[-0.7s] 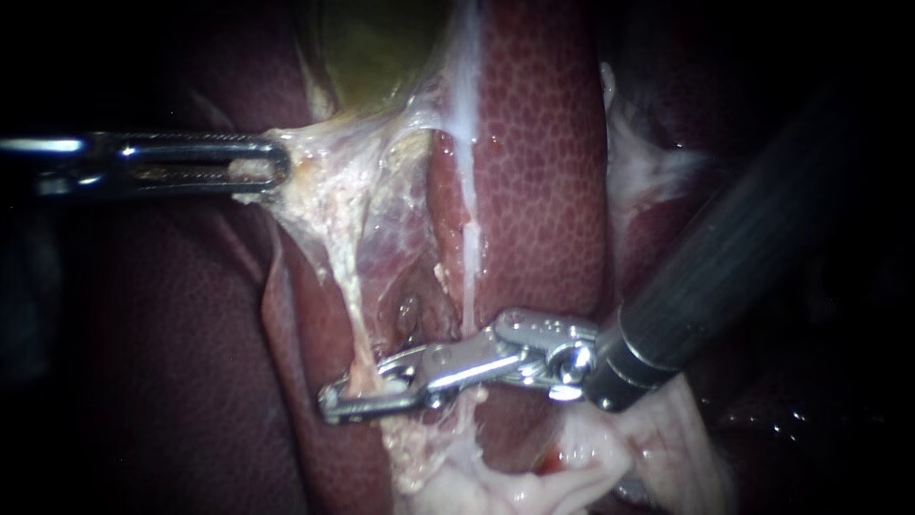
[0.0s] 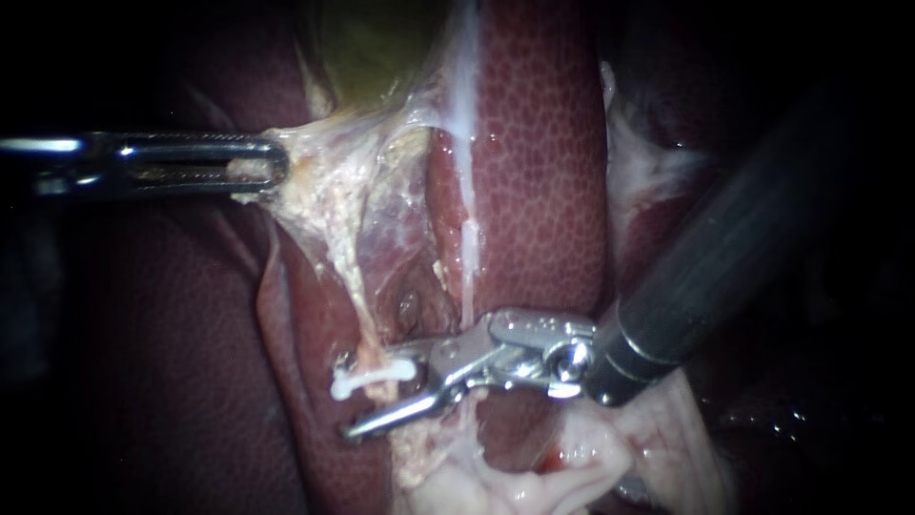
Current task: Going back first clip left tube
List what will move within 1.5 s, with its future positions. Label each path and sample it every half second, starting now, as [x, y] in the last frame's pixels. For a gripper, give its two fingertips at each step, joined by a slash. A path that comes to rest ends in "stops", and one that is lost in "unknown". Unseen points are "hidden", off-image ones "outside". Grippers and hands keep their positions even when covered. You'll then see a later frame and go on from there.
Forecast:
white surgical clip: [372, 378] [369, 382] [390, 385] [410, 388]
pale fatty duct tissue: [345, 255] [346, 260] [376, 269] [406, 278]
left gripper: [289, 159]/[284, 170] [287, 159]/[283, 170] [331, 179]/[326, 190] [375, 199]/[369, 210]
right gripper: [337, 365]/[346, 433] [396, 318]/[405, 389] [470, 286]/[480, 365] [543, 255]/[556, 340]

